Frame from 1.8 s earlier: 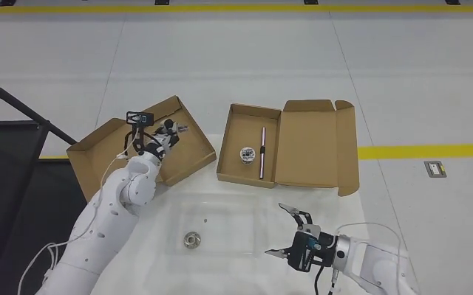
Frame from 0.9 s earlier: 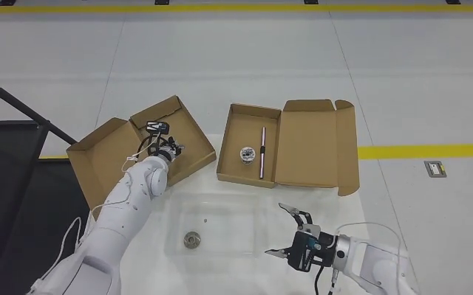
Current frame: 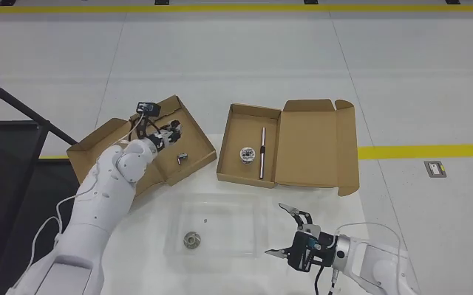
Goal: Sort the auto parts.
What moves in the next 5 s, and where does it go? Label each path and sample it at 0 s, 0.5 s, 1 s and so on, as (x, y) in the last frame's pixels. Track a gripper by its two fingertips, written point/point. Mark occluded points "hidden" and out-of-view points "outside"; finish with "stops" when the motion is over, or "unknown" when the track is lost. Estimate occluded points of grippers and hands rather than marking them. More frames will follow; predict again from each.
robot's left gripper: (181, 124)/(182, 124) (190, 146)/(190, 147) (202, 167)/(205, 173) (200, 162)/(212, 201) (203, 186)/(200, 230) (205, 186)/(204, 230) (203, 195)/(196, 239) (195, 214)/(189, 242) (195, 229)/(188, 251) stops

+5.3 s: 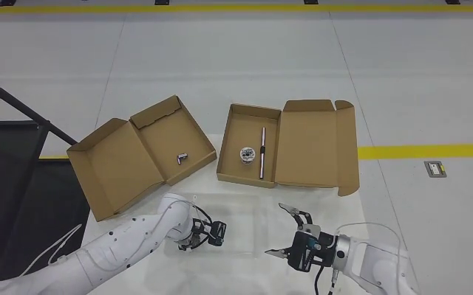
round metal flange: (192, 240) (195, 236) (204, 217) (203, 193) (195, 171) (185, 152) (179, 150) hidden hidden hidden (159, 150)
robot's left gripper: (195, 230)/(190, 247) (195, 233)/(193, 240) (207, 217)/(205, 225) (198, 168)/(200, 177) (195, 163)/(197, 171) (178, 141)/(183, 146) (179, 147)/(184, 150) (175, 151)/(180, 155) (171, 148)/(186, 158) (176, 138)/(191, 147) (190, 128)/(201, 140)

